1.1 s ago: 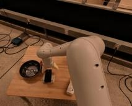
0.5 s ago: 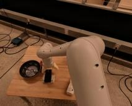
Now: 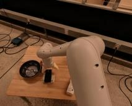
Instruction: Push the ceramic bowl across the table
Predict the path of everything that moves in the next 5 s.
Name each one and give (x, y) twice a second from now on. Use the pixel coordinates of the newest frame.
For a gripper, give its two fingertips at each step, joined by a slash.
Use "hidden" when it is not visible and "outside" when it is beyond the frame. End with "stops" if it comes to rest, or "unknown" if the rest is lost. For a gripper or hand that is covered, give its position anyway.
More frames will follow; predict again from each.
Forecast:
black ceramic bowl: (30, 69) (30, 69) (30, 69) (30, 69) (30, 69) (30, 69) (31, 68) (31, 66) (33, 63) (34, 60) (36, 59)
robot's right gripper: (44, 73)/(57, 71) (44, 73)/(57, 71) (44, 73)/(57, 71) (40, 70)/(53, 67) (35, 69)/(48, 65) (34, 67)/(46, 61) (34, 64)/(45, 59) (35, 61)/(45, 56) (37, 58)/(47, 54) (40, 56)/(50, 51) (42, 55)/(52, 51)

